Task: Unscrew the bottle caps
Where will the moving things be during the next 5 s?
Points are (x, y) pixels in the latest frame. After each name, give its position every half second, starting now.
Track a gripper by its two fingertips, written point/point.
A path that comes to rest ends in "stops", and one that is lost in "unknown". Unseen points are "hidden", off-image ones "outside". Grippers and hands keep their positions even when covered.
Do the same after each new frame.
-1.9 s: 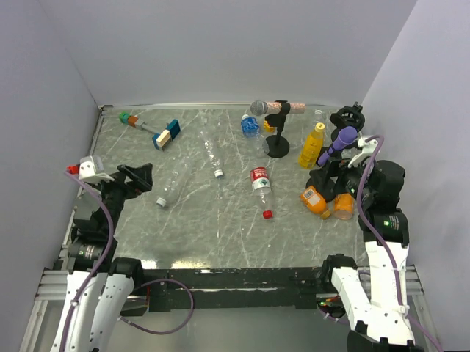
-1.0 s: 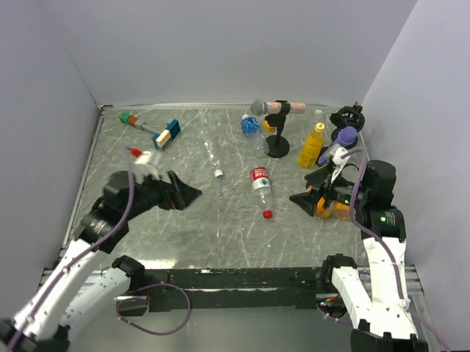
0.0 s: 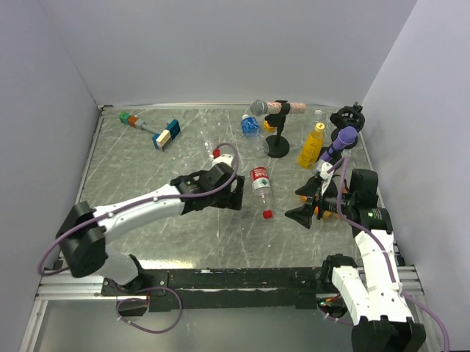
clear bottle with red label: (261, 187) (263, 188) (263, 189) (253, 198) (254, 211) (264, 219) (268, 225) (270, 229) (271, 228) (277, 216) (277, 216)
red bottle cap: (267, 214) (266, 214) (264, 215) (243, 224) (229, 236) (230, 243) (234, 248) (235, 250) (235, 240) (241, 209) (242, 207)
robot's left gripper: (215, 197)/(240, 202) (247, 189)/(270, 182) (250, 196)/(271, 193) (245, 199)/(256, 200) (243, 212)/(252, 219) (255, 228)/(260, 235) (259, 235)/(264, 241) (261, 237)/(268, 243) (244, 200)/(261, 213) (211, 194)/(225, 209) (230, 195)/(241, 217)
robot's right gripper: (285, 212)/(295, 191) (286, 210)/(296, 191) (286, 210)/(297, 190) (286, 210)/(297, 190) (288, 218)/(288, 188) (283, 241)/(271, 211) (286, 238)/(274, 211) (281, 231)/(276, 218) (282, 237)/(278, 222) (281, 230)/(280, 216) (280, 231)/(280, 217)

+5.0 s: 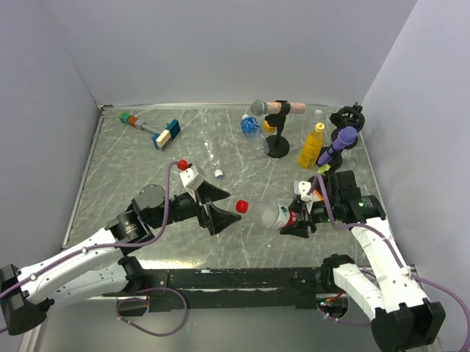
robot's left gripper: (230, 195)/(241, 216) (236, 200)/(241, 231) (244, 199)/(246, 230) (241, 196)/(245, 228) (241, 198)/(245, 224) (241, 203)/(244, 213) (242, 204)/(243, 208) (244, 200)/(248, 200) (241, 200)/(246, 200) (223, 200)/(236, 217) (225, 206)/(227, 240)

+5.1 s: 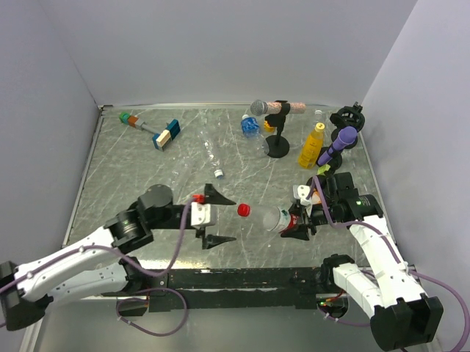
robot's left gripper: (235, 205)/(236, 238) (248, 199)/(248, 231) (243, 197)/(245, 225) (245, 204)/(246, 221) (245, 207)/(246, 216) (240, 205)/(245, 209) (236, 204)/(246, 208) (215, 201)/(224, 229) (238, 199)/(241, 230) (241, 199)/(244, 222) (241, 201)/(243, 218)

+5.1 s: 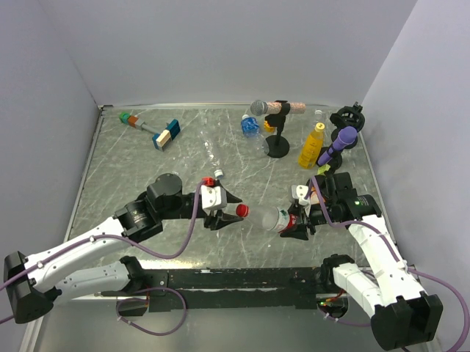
robot's left gripper: (242, 202)/(243, 218) (243, 209)/(243, 212) (240, 208)/(243, 211) (240, 208)/(245, 208) (215, 200)/(228, 218) (218, 204)/(224, 236) (235, 201)/(236, 233) (238, 198)/(240, 227) (243, 209)/(244, 217) (240, 208)/(242, 213) (237, 209)/(241, 211)

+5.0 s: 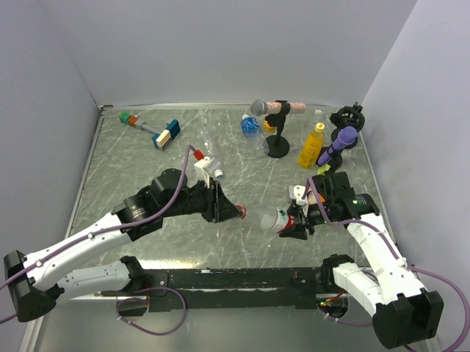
red bottle cap: (239, 212) (223, 207) (194, 191) (162, 171) (141, 160) (143, 165) hidden (143, 165) stops
robot's left gripper: (237, 209)/(241, 212) (225, 205)/(230, 207) (210, 211)/(216, 212) (153, 180)/(159, 177) (138, 162)/(143, 159) (131, 159)/(149, 148) (181, 160)/(192, 169) (230, 202)/(231, 231) (238, 197)/(243, 223) (244, 201)/(247, 221) (248, 212)/(248, 216)

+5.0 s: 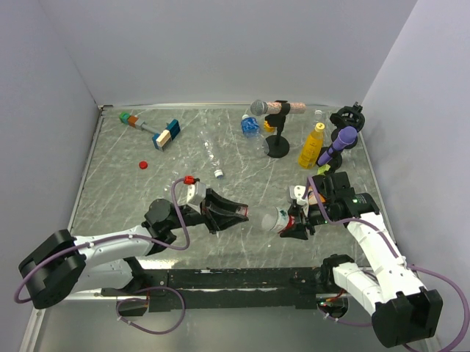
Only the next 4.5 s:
clear bottle with red label: (275, 220) (261, 209) (214, 178) (152, 152) (129, 142) stops
robot's left gripper: (248, 212)/(248, 216) (237, 207)/(238, 214) (186, 167)/(192, 170) (129, 141)/(138, 140) (115, 122)/(123, 120) (118, 125)/(125, 123) (113, 127)/(131, 122) (110, 125)/(133, 118) (107, 133)/(135, 125) (144, 176)/(165, 173)
robot's right gripper: (280, 235)/(279, 223) (280, 242)/(278, 215) (281, 229)/(285, 203) (281, 229)/(286, 204) (281, 229)/(286, 204) (281, 229)/(286, 204) (281, 229)/(286, 204) (281, 229)/(286, 204) (282, 228)/(287, 203) (293, 218)/(303, 196)

